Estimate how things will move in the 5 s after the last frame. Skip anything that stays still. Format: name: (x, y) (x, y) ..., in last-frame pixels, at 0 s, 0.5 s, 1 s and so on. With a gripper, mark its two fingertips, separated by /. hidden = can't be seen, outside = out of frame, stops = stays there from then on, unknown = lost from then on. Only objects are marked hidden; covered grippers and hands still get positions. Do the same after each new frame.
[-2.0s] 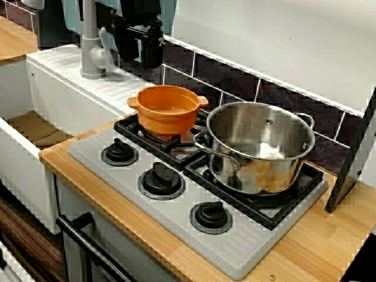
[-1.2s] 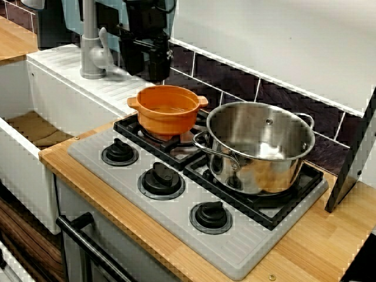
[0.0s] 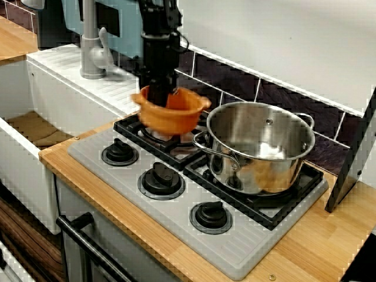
small orange pot: (171, 110) (165, 84) (157, 55) (161, 27) (182, 6) (196, 9) (193, 10) (192, 10) (193, 15) (191, 16) (189, 17)
black robot gripper: (150, 102)/(158, 106) (146, 72)/(152, 75) (139, 41)/(145, 43) (140, 15)/(147, 17) (161, 0)/(168, 0) (174, 0)/(181, 0) (170, 0)/(178, 1) (168, 1)/(176, 2) (166, 3)/(174, 7) (161, 5)/(170, 9) (156, 6)/(165, 10)

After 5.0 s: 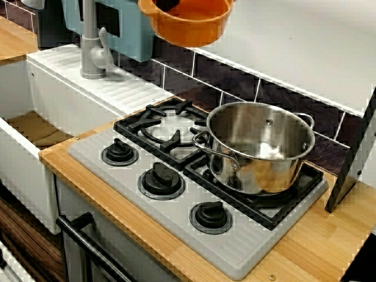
small orange pot: (189, 17) (187, 16) (183, 12) (176, 8) (165, 4) (162, 4) (159, 5) (173, 15) (186, 16) (207, 38) (222, 60)
black robot gripper: (156, 6)/(165, 10) (152, 7)/(163, 9) (143, 9)/(160, 5) (136, 12)/(151, 7) (126, 12)/(141, 7) (125, 13)/(139, 9) (123, 14)/(137, 10) (133, 18)/(148, 13) (147, 12)/(163, 9) (169, 26)/(184, 26) (185, 46)/(200, 49)

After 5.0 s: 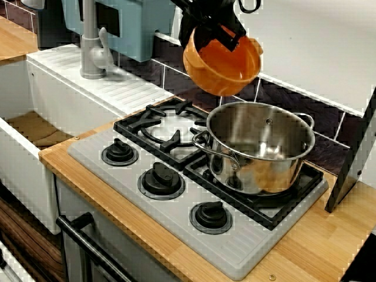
small orange pot: (222, 60) (221, 62) (219, 64) (216, 65) (210, 65) (195, 56) (184, 61) (179, 79) (177, 97) (175, 107) (173, 110)
black robot gripper: (185, 46)/(200, 49) (184, 47)/(199, 50) (182, 48)/(197, 52) (179, 50)/(194, 53) (174, 50)/(189, 53) (161, 44)/(175, 48) (151, 49)/(165, 55) (147, 68)/(161, 75) (146, 88)/(158, 93) (144, 97)/(157, 103) (139, 102)/(160, 109)

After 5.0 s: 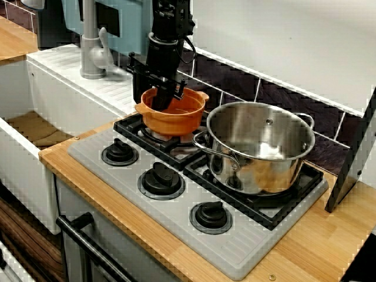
black robot gripper: (139, 102)/(160, 109) (134, 94)/(161, 106) (132, 79)/(159, 90) (152, 60)/(181, 71) (179, 51)/(209, 63) (203, 54)/(232, 67) (212, 62)/(240, 78) (221, 81)/(251, 100) (229, 110)/(257, 131) (230, 119)/(259, 137) (231, 128)/(260, 143)

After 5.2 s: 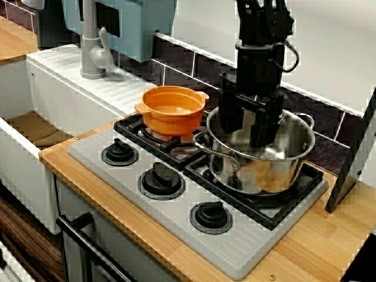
black robot gripper: (231, 131)/(261, 146) (235, 139)/(265, 153) (240, 147)/(270, 161) (244, 152)/(275, 167) (238, 142)/(268, 158) (226, 133)/(257, 150) (222, 130)/(253, 147) (224, 110)/(256, 125) (219, 75)/(253, 90) (192, 60)/(223, 76) (176, 48)/(206, 63)

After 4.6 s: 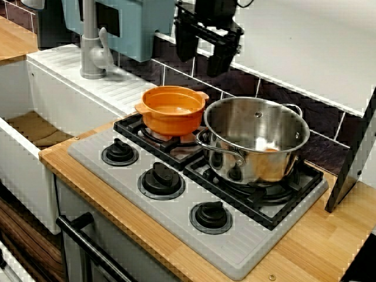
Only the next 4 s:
black robot gripper: (185, 60)/(216, 76) (176, 49)/(206, 65) (177, 55)/(207, 70) (178, 61)/(208, 76) (190, 75)/(220, 91) (198, 88)/(227, 106) (201, 102)/(230, 120) (203, 112)/(226, 126) (210, 119)/(219, 125)

